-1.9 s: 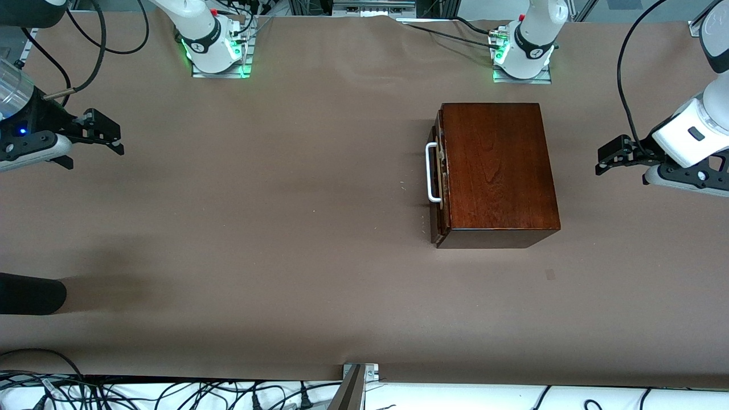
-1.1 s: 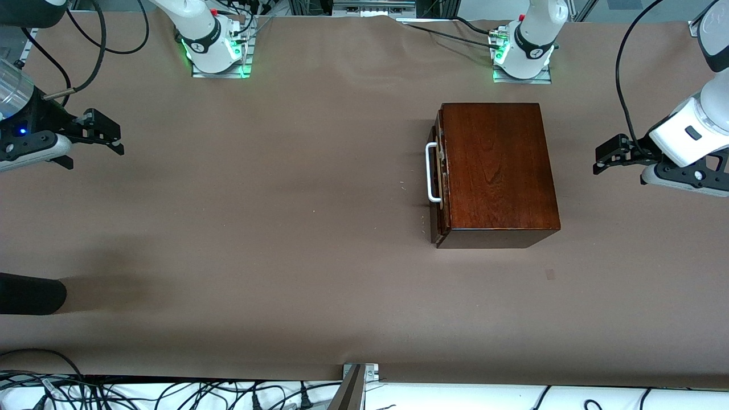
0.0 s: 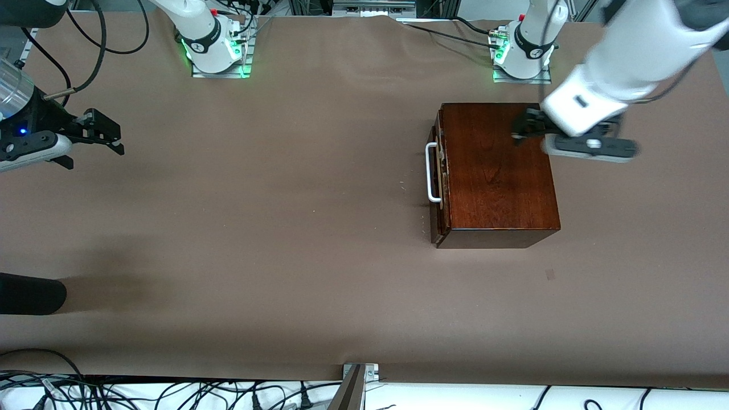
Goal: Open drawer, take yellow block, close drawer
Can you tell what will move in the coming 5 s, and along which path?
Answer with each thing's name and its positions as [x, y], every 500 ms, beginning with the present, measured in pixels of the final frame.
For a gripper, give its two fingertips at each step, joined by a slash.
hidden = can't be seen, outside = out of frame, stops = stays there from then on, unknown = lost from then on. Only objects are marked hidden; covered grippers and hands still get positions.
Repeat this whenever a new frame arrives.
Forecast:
wooden drawer with white handle: [439, 174] [439, 174] [439, 174] [439, 174] [437, 174] [433, 174] [426, 174] [420, 174] stops
robot's left gripper: [522, 139]/[567, 145] [445, 155]/[485, 160] [402, 169]/[437, 171] [402, 174]/[434, 173] [398, 174]/[429, 174] [380, 175]/[411, 175] [361, 176]/[392, 176] [348, 175]/[379, 175] [357, 172]/[390, 171] [432, 170]/[474, 171] [529, 168]/[576, 171]
robot's right gripper: [74, 165]/[120, 152] [74, 165]/[120, 152] [74, 165]/[120, 152] [74, 165]/[120, 152] [74, 165]/[120, 152] [74, 165]/[120, 152] [73, 165]/[119, 153] [73, 168]/[119, 156] [91, 180]/[134, 168] [141, 175]/[178, 155] [283, 161]/[307, 130]

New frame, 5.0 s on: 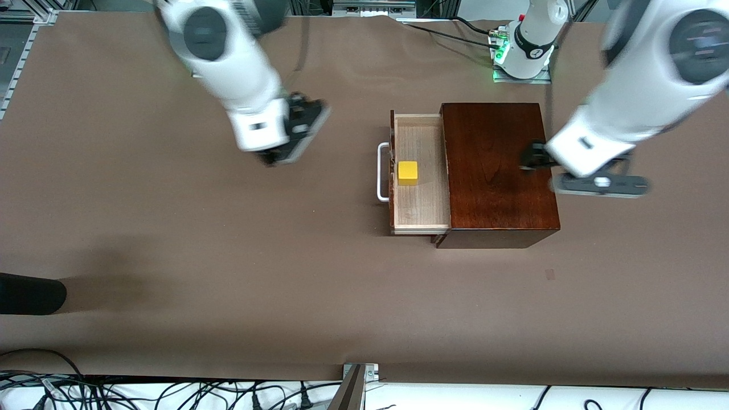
yellow block: [408, 173] [408, 173] [408, 173] [408, 173] [408, 176] [398, 174] [324, 188] [221, 197] [194, 207] [203, 216] [206, 219]
robot's left gripper: [529, 168]/[576, 171] [594, 169]/[639, 174] [586, 157]/[630, 161] [585, 156]/[629, 160] [583, 156]/[627, 160] [582, 153]/[626, 158] [578, 149]/[622, 154] [518, 130]/[553, 154] [390, 99]/[403, 134] [364, 151]/[367, 183] [374, 151]/[372, 182]
robot's right gripper: [283, 161]/[307, 130] [377, 171]/[387, 139] [410, 180]/[412, 151] [407, 185]/[407, 157] [404, 188]/[404, 163] [399, 185]/[401, 168] [313, 194]/[329, 175] [186, 201]/[208, 189] [180, 206]/[200, 201] [195, 216]/[213, 212] [199, 219]/[216, 216]

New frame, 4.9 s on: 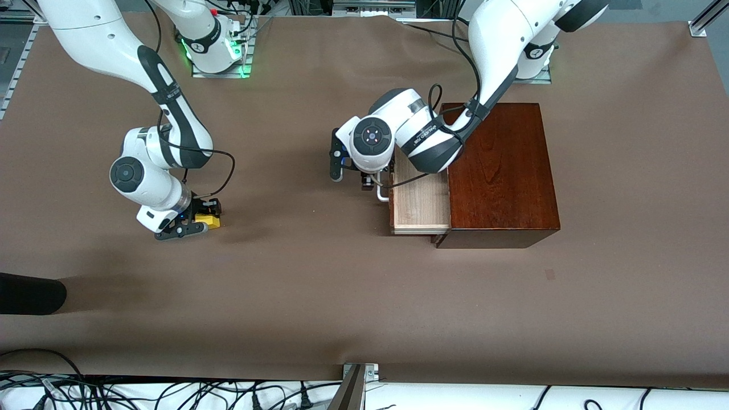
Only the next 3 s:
wooden drawer with white handle: [417, 174] [427, 174] [435, 174] stops
robot's left gripper: [370, 152]/[368, 183] [392, 154]/[392, 185] [425, 164]/[428, 196] [422, 162]/[427, 195] [486, 168]/[505, 206] [574, 178]/[617, 205] [597, 159]/[646, 160]
robot's right gripper: [199, 219]/[216, 215] [187, 225]/[216, 221] [139, 195]/[176, 189] [93, 155]/[137, 148] [94, 159]/[139, 152] [91, 160]/[136, 153] [84, 162]/[129, 156]

